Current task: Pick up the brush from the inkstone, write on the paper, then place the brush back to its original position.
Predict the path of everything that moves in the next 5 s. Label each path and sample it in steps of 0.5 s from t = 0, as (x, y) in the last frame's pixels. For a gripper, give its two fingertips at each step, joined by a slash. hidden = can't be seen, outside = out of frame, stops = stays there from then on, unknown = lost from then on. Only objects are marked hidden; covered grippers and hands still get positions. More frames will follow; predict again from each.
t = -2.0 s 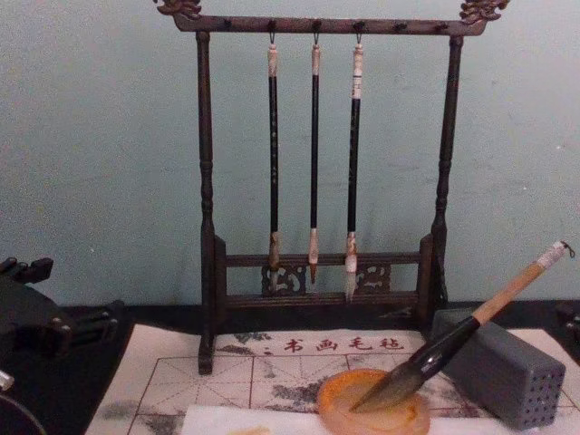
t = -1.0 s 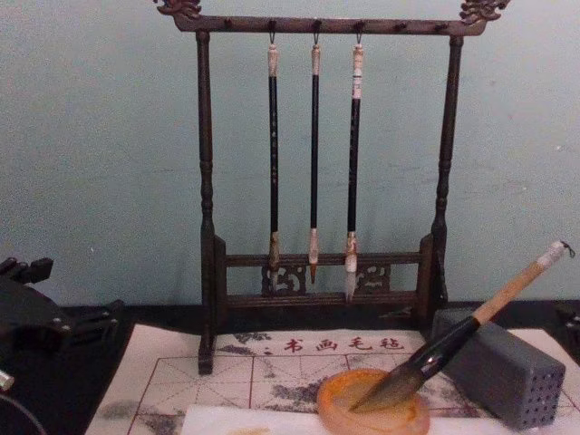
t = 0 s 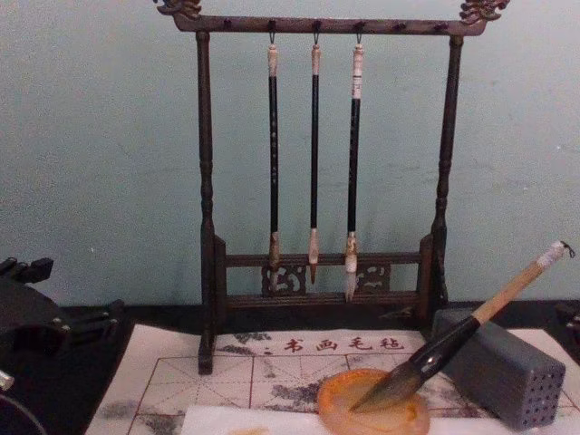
robot's right gripper: (563, 309)/outside (559, 310)/outside (536, 294)/outside (519, 280)/(572, 317) (501, 264)/(548, 310) (493, 256)/(537, 305) (488, 253)/(531, 303) (489, 254)/(530, 302) (496, 263)/(521, 292) (506, 273)/(515, 283) (506, 273)/(515, 284)

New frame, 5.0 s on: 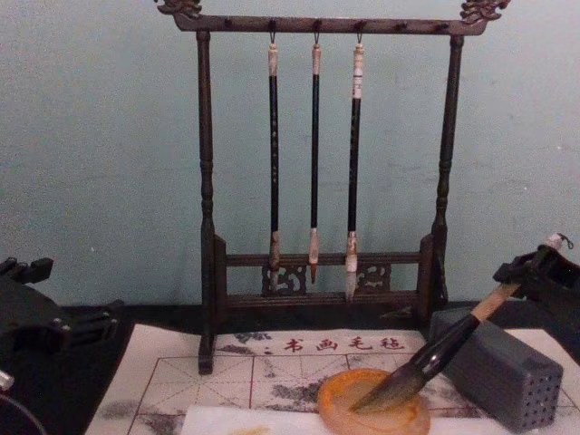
large calligraphy brush with wooden handle: (456, 333) (458, 299) (460, 277) (461, 262) (461, 276) (472, 286) (486, 296) (513, 268) (556, 244) (572, 310) (578, 381)
robot's right gripper: (506, 273)/(515, 284) (502, 236)/(511, 246) (492, 197)/(503, 203) (483, 188)/(496, 189) (480, 202)/(493, 201) (492, 216)/(506, 213) (507, 225)/(520, 222) (533, 205)/(546, 203) outside outside outside

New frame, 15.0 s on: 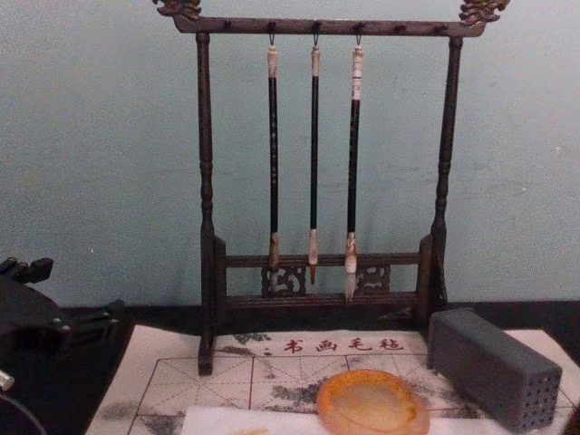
large calligraphy brush with wooden handle: (578, 421) (575, 304) (549, 296) (523, 288) (501, 280) (481, 277) (468, 289) (457, 305) (451, 314) (449, 325) (450, 328)
robot's right gripper: outside outside outside (578, 205)/outside (555, 202)/(563, 212) (533, 197)/(541, 206) (515, 220)/(524, 229) (506, 238)/(514, 247) (500, 247)/(508, 257) (503, 262)/(511, 272) (505, 265)/(513, 275)

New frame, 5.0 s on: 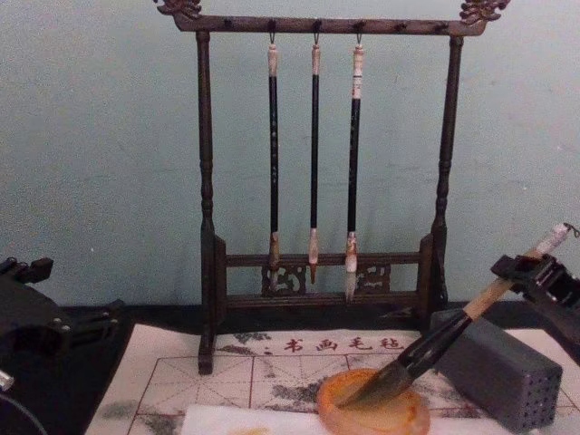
large calligraphy brush with wooden handle: (450, 328) (452, 332) (453, 337) (453, 342) stops
robot's right gripper: (505, 265)/(513, 275) (497, 257)/(515, 280) (489, 246)/(524, 291) (488, 244)/(527, 293) (493, 236)/(531, 285) (498, 252)/(537, 300) (516, 261)/(555, 312) (556, 279)/outside (524, 336)/outside (517, 381)/outside (518, 386)/outside

